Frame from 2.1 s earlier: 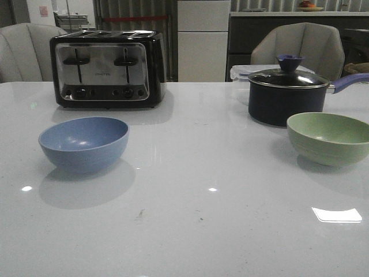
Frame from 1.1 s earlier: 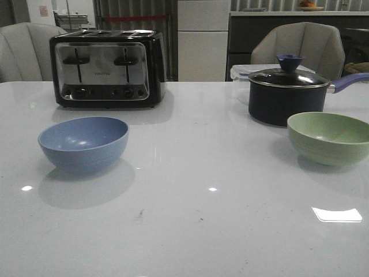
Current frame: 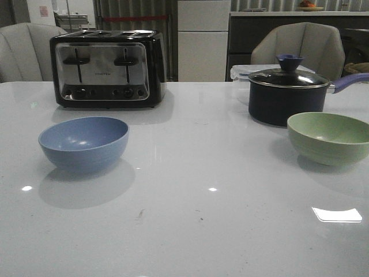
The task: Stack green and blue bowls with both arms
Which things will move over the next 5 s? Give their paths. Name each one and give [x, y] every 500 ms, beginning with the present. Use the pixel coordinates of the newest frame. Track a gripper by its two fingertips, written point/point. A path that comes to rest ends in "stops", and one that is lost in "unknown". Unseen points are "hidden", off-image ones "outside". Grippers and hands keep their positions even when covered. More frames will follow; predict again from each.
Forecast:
green bowl: [331, 139] [331, 139] [331, 139] [331, 139] [326, 135] [247, 115] [212, 152] [191, 175] stops
robot's left gripper: outside outside outside outside outside outside outside outside outside outside [4, 104]/[40, 109]
robot's right gripper: outside outside outside [355, 136]/outside [362, 137]/outside [272, 110]/[282, 110] [220, 167]/[231, 165] [203, 120]/[224, 116] [266, 92]/[290, 85] [339, 106]/[361, 95] [340, 107]/[361, 96]

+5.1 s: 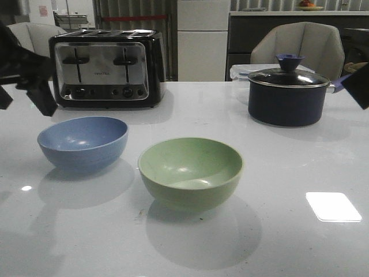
blue bowl: [84, 145] [84, 145] [122, 132] [161, 119] [187, 123] [189, 161] stops
robot's left gripper: [15, 113]/[49, 118] [47, 146]/[67, 149] [54, 129]/[61, 130] [110, 70]/[117, 69] [156, 125]/[163, 126] [157, 152]/[169, 154] [152, 91]/[173, 93] [89, 38]/[109, 45] outside outside outside
robot's right gripper: [340, 107]/[361, 96] [340, 107]/[361, 96] [340, 107]/[361, 96] [340, 107]/[362, 96] [340, 107]/[362, 96] [340, 107]/[362, 96] [340, 107]/[362, 96] [340, 107]/[362, 96] [345, 106]/[368, 95] outside outside

